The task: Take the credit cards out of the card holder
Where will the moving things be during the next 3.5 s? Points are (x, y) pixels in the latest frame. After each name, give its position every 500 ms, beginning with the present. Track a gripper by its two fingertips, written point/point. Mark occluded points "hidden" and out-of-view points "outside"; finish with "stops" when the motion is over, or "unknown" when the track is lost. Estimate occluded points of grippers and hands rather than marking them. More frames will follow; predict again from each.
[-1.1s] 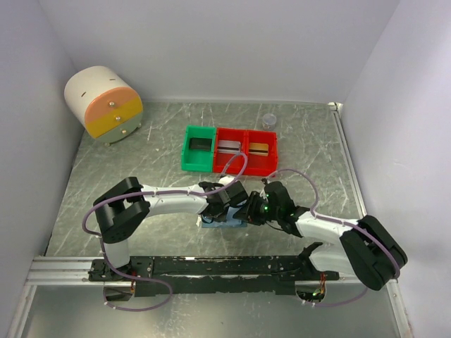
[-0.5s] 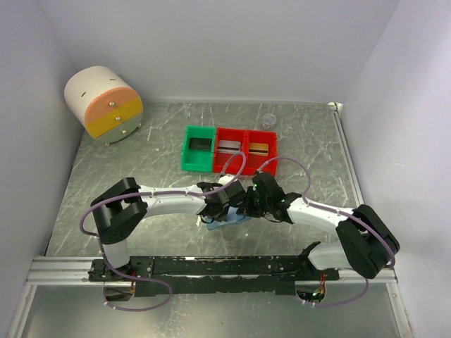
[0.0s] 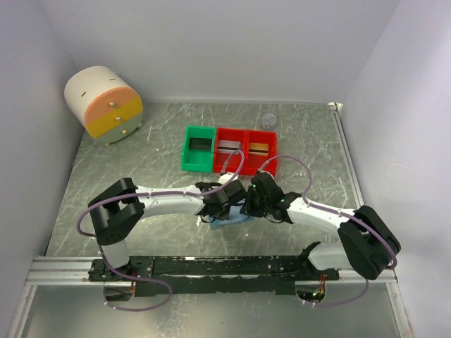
blue card holder: (230, 214) (224, 215) (217, 216) (212, 217) (211, 214) stops
robot's left gripper: (221, 215)/(221, 215) (218, 216)/(218, 216) (218, 216)/(218, 216) (216, 218)/(216, 218) (211, 212)/(219, 214) (180, 194)/(198, 194) (172, 195)/(189, 191) (143, 160)/(164, 152)
robot's right gripper: (241, 211)/(244, 212) (238, 206)/(239, 206) (228, 213)/(229, 213) (219, 214)/(220, 215) (225, 201)/(230, 204) (244, 188)/(255, 191) (260, 178)/(274, 179) (270, 145)/(298, 147)

